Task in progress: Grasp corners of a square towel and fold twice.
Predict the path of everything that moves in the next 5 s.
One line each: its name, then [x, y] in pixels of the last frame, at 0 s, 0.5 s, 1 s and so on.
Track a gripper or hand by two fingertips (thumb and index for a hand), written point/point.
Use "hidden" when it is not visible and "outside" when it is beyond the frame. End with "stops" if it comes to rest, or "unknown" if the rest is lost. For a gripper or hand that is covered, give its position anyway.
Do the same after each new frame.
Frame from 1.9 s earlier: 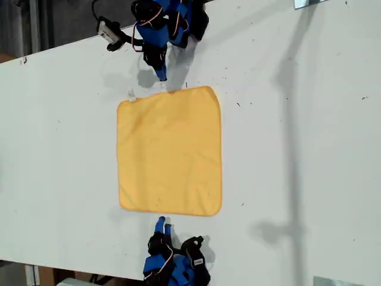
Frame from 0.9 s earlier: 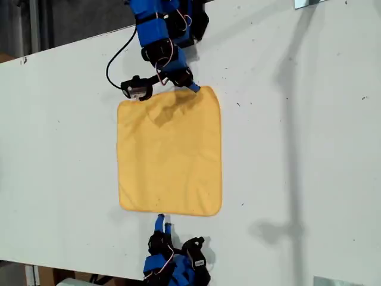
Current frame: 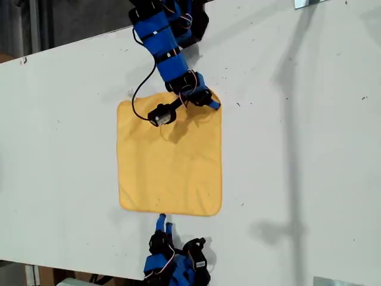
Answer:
yellow towel: [170, 153] [169, 153] [168, 153] [169, 152] [169, 151] [156, 151] [137, 155] [123, 157] [124, 157] [129, 156] [132, 155]
left gripper: [218, 107]/[211, 100] [214, 105]/[210, 100] [210, 104]/[209, 100] [210, 103]/[208, 99] [206, 101]/[205, 98] [171, 101]/[172, 98] [122, 109]/[124, 105] [101, 115]/[102, 112] [104, 114]/[105, 111] [120, 114]/[120, 109] [129, 113]/[128, 108]
right gripper: [163, 214]/[170, 223] [175, 210]/[181, 220] [192, 203]/[197, 216] [208, 200]/[212, 210] [213, 200]/[216, 205] [177, 202]/[179, 208] [127, 208]/[128, 213] [102, 212]/[104, 215] [106, 213]/[108, 216] [123, 212]/[126, 215] [134, 210]/[136, 214]
hand on the left: outside outside outside outside outside outside outside [325, 51]/[318, 39] [354, 47]/[344, 34] [371, 47]/[363, 40] outside

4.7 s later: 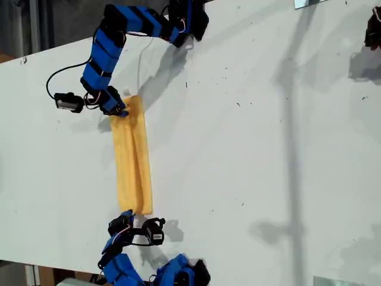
yellow towel: [132, 155] [132, 155] [133, 155] [133, 155] [133, 156] [133, 156] [133, 156] [133, 156] [134, 157] [134, 156] [129, 138]
left gripper: [127, 114]/[126, 109] [130, 113]/[129, 107] [133, 111]/[132, 106] [134, 111]/[133, 105] [137, 115]/[135, 104] [128, 116]/[128, 98] [125, 110]/[125, 93] [129, 111]/[129, 94] [130, 111]/[129, 94] [130, 113]/[129, 94] [123, 95]/[122, 80]
right gripper: [131, 210]/[133, 214] [136, 210]/[138, 214] [140, 209]/[142, 213] [143, 209]/[145, 213] [143, 209]/[146, 214] [143, 211]/[148, 217] [144, 211]/[148, 217] [140, 201]/[148, 218] [140, 218]/[148, 232] [145, 224]/[153, 236] [146, 225]/[154, 236]
hand on the left: [374, 48]/[367, 43] outside outside outside outside outside outside outside outside [374, 41]/[369, 28] outside

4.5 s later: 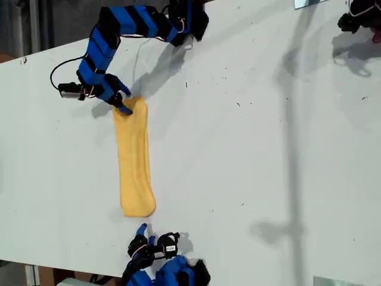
yellow towel: [134, 157] [129, 140] [125, 122] [122, 112] [123, 130] [123, 138] stops
left gripper: [131, 114]/[130, 95] [123, 96]/[122, 81] [116, 78]/[115, 67] [110, 74]/[110, 67] [114, 128]/[113, 123] [116, 152]/[114, 147] [116, 156]/[114, 150] [115, 160]/[114, 152] [115, 164]/[113, 152] [113, 164]/[111, 151] [108, 154]/[106, 143]
hand on the left: [374, 41]/[369, 28] outside outside outside [371, 104]/[364, 76] [365, 106]/[359, 84] [355, 109]/[350, 97] [357, 107]/[348, 99] [363, 104]/[350, 97] [366, 96]/[354, 83] outside

